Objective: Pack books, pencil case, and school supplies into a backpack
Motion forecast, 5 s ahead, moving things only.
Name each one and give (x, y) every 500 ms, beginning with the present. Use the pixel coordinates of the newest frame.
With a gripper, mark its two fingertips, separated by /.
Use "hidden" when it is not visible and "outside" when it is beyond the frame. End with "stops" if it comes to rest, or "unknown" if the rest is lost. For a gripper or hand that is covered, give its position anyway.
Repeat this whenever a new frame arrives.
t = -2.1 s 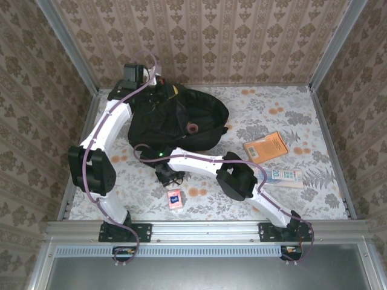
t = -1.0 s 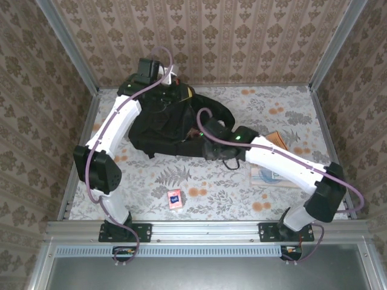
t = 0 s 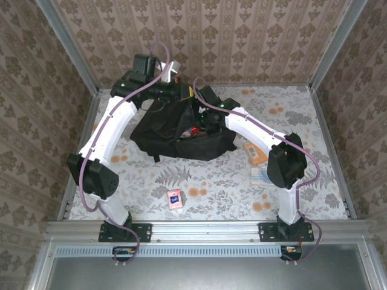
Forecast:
black backpack: (183, 127) (186, 127) (191, 126) (192, 128) (192, 128) (192, 128) (192, 128) (192, 128) (189, 133) stops
pink tissue pack: (175, 199) (175, 199) (175, 199) (175, 199) (175, 199) (176, 199) hidden (202, 169) (223, 140) hidden hidden
pink tape roll: (201, 135) (201, 136) hidden (205, 137) (205, 137) (205, 137) (205, 137) (205, 137) (203, 144) (206, 146) (207, 145)
left gripper: (193, 93)/(193, 96) (192, 93)/(191, 96) (193, 97)/(192, 100) (192, 102)/(192, 105) (192, 102)/(191, 105) (191, 102)/(191, 105) (191, 101)/(190, 104) (191, 102)/(190, 105) (197, 105)/(196, 109) (198, 103)/(197, 106) (197, 101)/(196, 104)
right gripper: (194, 122)/(198, 128) (192, 128)/(198, 137) (177, 167)/(187, 172) (163, 203)/(180, 197) (163, 205)/(182, 197) (170, 203)/(184, 196) (179, 195)/(191, 187) (196, 179)/(205, 171) (219, 147)/(226, 138) (207, 132)/(214, 128) (200, 127)/(208, 131)

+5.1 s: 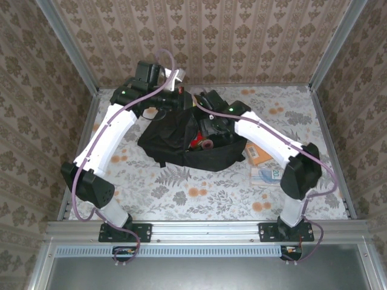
black backpack: (191, 134) (195, 138) (194, 138) (191, 135) (189, 134) (189, 134) (188, 134) (186, 134) (185, 134) stops
pink tissue pack: hidden (207, 129) (205, 128) (201, 126) (199, 125) (199, 126) (198, 126) (196, 126) (195, 126) hidden hidden
blue ruler set in clear packet: (277, 178) (277, 178) (272, 179) (263, 182) (253, 186) (245, 189) (241, 186) (232, 177) (226, 171) (224, 171) (222, 170)
orange book: (265, 148) (265, 148) (265, 148) (265, 148) (265, 148) (265, 148) (264, 146) (261, 143) stops
pink tape roll: (207, 144) (209, 147) (207, 147) (204, 145) (203, 143) (203, 143) (202, 143) (199, 143) (197, 143) stops
left gripper: (197, 101)/(196, 104) (200, 109)/(199, 112) (196, 110)/(195, 113) (188, 107)/(187, 110) (185, 107)/(184, 110) (189, 109)/(188, 112) (189, 111)/(188, 114) (188, 114)/(188, 117) (189, 116)/(189, 119) (191, 118)/(191, 121) (194, 120)/(194, 123)
right gripper: (200, 126)/(208, 132) (254, 144)/(262, 149) (270, 154)/(281, 161) (262, 158)/(276, 169) (257, 166)/(272, 179) (255, 176)/(270, 191) (249, 175)/(264, 191) (242, 163)/(255, 178) (237, 155)/(248, 167) (234, 154)/(241, 162) (230, 152)/(234, 157)

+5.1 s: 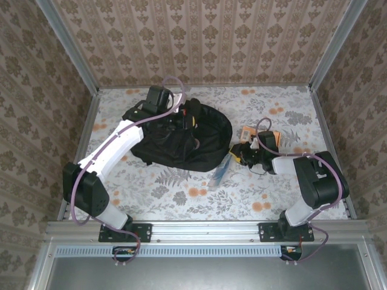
black backpack: (183, 137) (181, 136) (180, 135) (179, 133) (178, 131) (180, 132) (182, 132) (184, 133) (174, 138) (170, 140) (169, 142)
pink tissue pack: hidden (190, 126) hidden hidden hidden hidden hidden hidden (180, 127) (180, 127) hidden
blue ruler set in clear packet: (222, 170) (230, 168) (226, 158) (214, 143) (202, 128) (198, 126) (195, 126) (192, 127) (179, 134) (176, 135) (176, 135)
orange book: (259, 140) (259, 140) (259, 140) (259, 140) (259, 140) (259, 140) (259, 140) (259, 140) (259, 140) (253, 146) (240, 149)
pink tape roll: (194, 144) (193, 144) (194, 144) (195, 143) (196, 143) (197, 142) (198, 141) (199, 141) (187, 149) (184, 151) (184, 151)
left gripper: (195, 121)/(195, 124) (190, 116)/(190, 119) (188, 111)/(187, 114) (188, 106)/(187, 109) (188, 100)/(187, 103) (186, 101)/(185, 104) (183, 103)/(183, 106) (181, 105)/(181, 108) (174, 110)/(174, 113) (172, 114)/(172, 117) (178, 117)/(178, 120)
right gripper: (230, 152)/(233, 156) (239, 154)/(241, 158) (235, 147)/(237, 151) (222, 135)/(224, 139) (208, 123)/(211, 126) (218, 119)/(223, 123) (235, 116)/(242, 122) (251, 113)/(262, 121) (258, 117)/(271, 127) (255, 130)/(269, 145) (242, 143)/(255, 155)

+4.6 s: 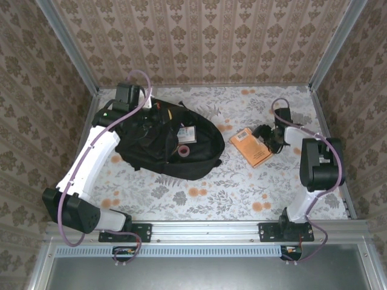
black backpack: (170, 140) (169, 142) (168, 142) (167, 142) (165, 140) (162, 139) (156, 138) (152, 138) stops
orange book: (251, 147) (238, 149) (233, 149) (228, 149) (223, 149) (218, 149) (214, 149) (220, 152) (233, 154) (240, 152) (242, 148)
pink tape roll: (184, 151) (184, 151) (182, 151) (181, 150) (177, 149) (173, 149) hidden hidden hidden hidden hidden
left gripper: (172, 115)/(172, 118) (180, 117)/(180, 120) (183, 118)/(183, 121) (187, 119)/(187, 122) (190, 120)/(190, 123) (191, 120)/(191, 123) (191, 121)/(191, 124) (199, 125)/(197, 129) (218, 138)/(205, 144) (231, 146)/(214, 153) (236, 144)/(224, 150)
right gripper: (253, 134)/(268, 149) (239, 146)/(252, 156) (236, 146)/(246, 156) (232, 146)/(241, 155) (228, 147)/(236, 155) (225, 151)/(231, 157) (222, 153)/(226, 157) (229, 156)/(231, 159) (241, 158)/(243, 162) (246, 157)/(249, 162) (248, 153)/(251, 161)

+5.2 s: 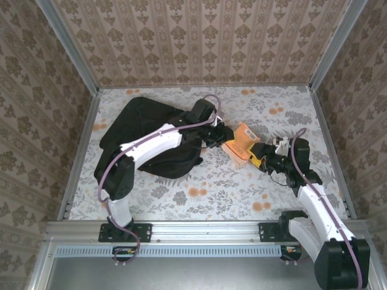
orange book: (241, 144) (228, 125) (224, 125) (224, 126) (230, 136) (237, 154) (238, 158) (239, 161) (239, 164) (238, 162) (224, 152)
left gripper: (235, 138)/(230, 142) (221, 123)/(219, 126) (216, 124)/(215, 127) (214, 126)/(212, 130) (208, 130)/(203, 134) (197, 136)/(191, 139) (199, 132)/(189, 136) (200, 128)/(188, 132) (201, 126)/(188, 130) (195, 124)/(190, 126) (186, 117)/(182, 119)
right gripper: (247, 149)/(252, 159) (236, 134)/(244, 149) (225, 122)/(232, 137) (228, 118)/(230, 123) (234, 129)/(236, 133) (238, 149)/(240, 152) (239, 153)/(241, 156) (240, 156)/(242, 160) (241, 159)/(243, 163) (239, 156)/(241, 160) (226, 145)/(227, 148)

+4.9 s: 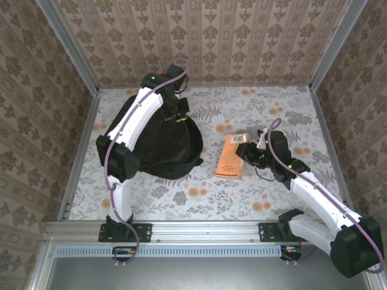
black backpack: (154, 138) (155, 140) (158, 139) (159, 137) (159, 137) (160, 139) (163, 139) (167, 139) (175, 140) (172, 138) (170, 138)
orange book: (233, 156) (201, 140) hidden hidden (177, 145) hidden hidden hidden hidden hidden hidden
left gripper: (187, 118)/(183, 120) (183, 113)/(179, 117) (184, 108)/(180, 112) (183, 103)/(180, 109) (183, 100)/(179, 109) (177, 104)/(168, 115) (155, 146)/(140, 158) (149, 157)/(135, 171) (155, 159)/(141, 173) (178, 144)/(172, 152) (192, 134)/(191, 140)
right gripper: (234, 149)/(236, 152) (202, 134)/(204, 138) (181, 131)/(183, 135) (173, 130)/(176, 137) (188, 120)/(191, 128) (201, 124)/(204, 131) (200, 128)/(204, 134) (203, 130)/(207, 134) (212, 132)/(214, 135) (206, 128)/(212, 133) (203, 126)/(210, 132)

